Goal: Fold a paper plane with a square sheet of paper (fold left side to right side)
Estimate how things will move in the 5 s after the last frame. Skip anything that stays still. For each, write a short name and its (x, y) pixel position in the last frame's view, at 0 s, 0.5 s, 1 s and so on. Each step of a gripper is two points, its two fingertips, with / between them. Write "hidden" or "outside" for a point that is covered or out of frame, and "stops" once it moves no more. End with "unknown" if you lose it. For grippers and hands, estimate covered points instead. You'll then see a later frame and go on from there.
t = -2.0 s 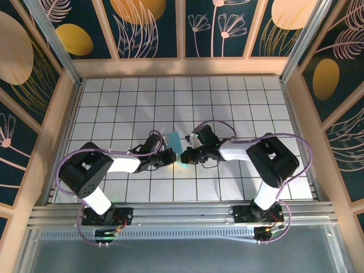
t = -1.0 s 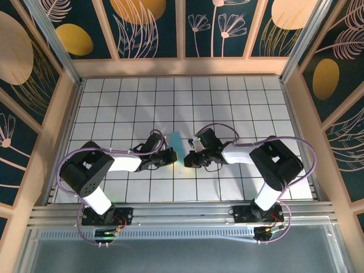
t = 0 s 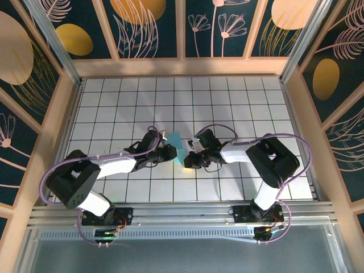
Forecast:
robot's left gripper: (175, 153)/(176, 153) (181, 161)/(182, 161) (180, 161)/(180, 161) (182, 157)/(182, 157) (182, 158)/(182, 158) (181, 159)/(181, 159) (178, 158)/(178, 158) (170, 154)/(171, 154) (159, 150)/(159, 150) (172, 154)/(172, 153) (173, 155)/(173, 154)

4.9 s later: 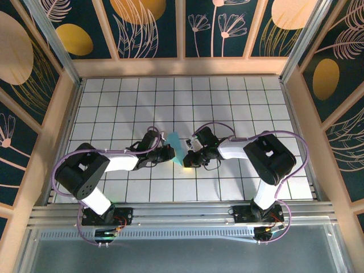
light blue folded paper: (172, 148) (172, 148) (172, 148) (172, 148) (172, 148) (171, 148) (171, 149) (176, 149) (180, 148) (183, 148) (185, 148)
robot's left gripper: (174, 153)/(174, 153) (171, 155)/(172, 155) (171, 155)/(172, 155) (171, 155)/(171, 155) (171, 155)/(171, 155) (171, 155)/(171, 155) (171, 155)/(171, 155) (173, 154)/(173, 154) (185, 153)/(185, 153) (175, 142)/(178, 142) (191, 156)/(192, 156)
robot's right gripper: (184, 167)/(184, 167) (184, 166)/(185, 166) (178, 164)/(178, 164) (177, 163)/(178, 163) (177, 162)/(178, 162) (180, 161)/(180, 161) (186, 162)/(186, 162) (200, 149)/(201, 150) (204, 152)/(209, 153) (195, 159)/(197, 159) (197, 159)/(197, 159)

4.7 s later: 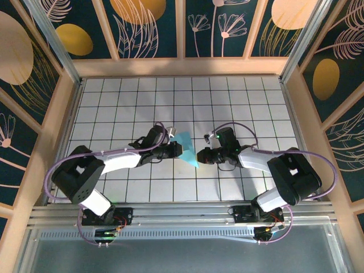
robot's left gripper: (181, 150)/(182, 150) (194, 155)/(194, 155) (191, 155)/(192, 155) (191, 154)/(192, 154) (191, 154)/(192, 154) (191, 153)/(192, 153) (191, 152)/(191, 152) (192, 153)/(192, 153) (194, 157)/(195, 157) (171, 147)/(175, 146) (161, 149)/(169, 145)
robot's right gripper: (196, 159)/(196, 159) (198, 160)/(198, 160) (200, 161)/(200, 161) (192, 165)/(192, 166) (190, 163)/(190, 163) (192, 162)/(192, 162) (200, 161)/(200, 161) (211, 159)/(211, 159) (207, 154)/(211, 155) (199, 159)/(203, 159) (196, 154)/(196, 154)

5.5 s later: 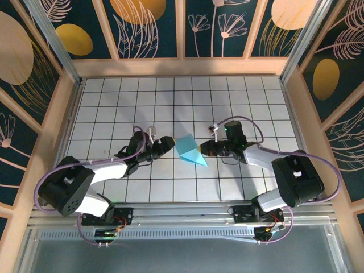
light blue folded paper: (189, 151) (189, 150) (190, 150) (191, 151) (191, 150) (190, 149) (189, 148) (187, 148) (184, 149) (182, 150) (181, 151)
robot's left gripper: (166, 148)/(175, 142) (173, 149)/(180, 143) (179, 147)/(183, 142) (182, 143)/(182, 143) (183, 139)/(183, 139) (182, 141)/(182, 141) (182, 141)/(182, 141) (181, 142)/(182, 141) (164, 133)/(170, 129) (159, 145)/(164, 142) (167, 149)/(172, 146)
robot's right gripper: (198, 149)/(198, 149) (199, 149)/(199, 149) (199, 149)/(199, 149) (203, 145)/(209, 146) (190, 153)/(196, 151) (193, 163)/(200, 162) (197, 163)/(201, 161) (198, 163)/(199, 163) (195, 164)/(195, 164) (193, 161)/(193, 161) (190, 164)/(190, 164)

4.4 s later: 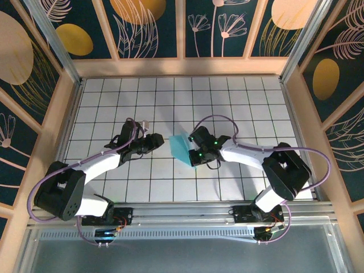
robot's left gripper: (158, 143)/(164, 140) (165, 148)/(170, 145) (170, 152)/(175, 150) (173, 150)/(178, 148) stops
robot's right gripper: (193, 160)/(193, 160) (190, 164)/(190, 164) (189, 166)/(189, 166) (188, 166)/(188, 166) (188, 167)/(188, 167) (187, 167)/(188, 167) (187, 166)/(187, 166) (186, 164)/(189, 164) (183, 159)/(187, 158) (183, 156)/(185, 156) (183, 156)/(186, 155)

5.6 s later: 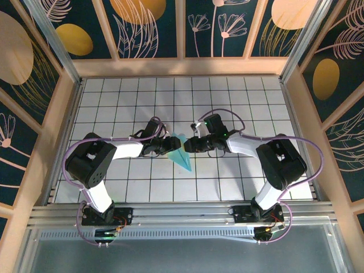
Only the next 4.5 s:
robot's left gripper: (173, 148)/(180, 146) (173, 148)/(180, 145) (173, 148)/(180, 146) (173, 148)/(180, 146) (173, 148)/(180, 146) (173, 148)/(180, 146) (173, 148)/(180, 145) (172, 140)/(178, 138) (180, 144)/(181, 144) (179, 146)/(179, 146)

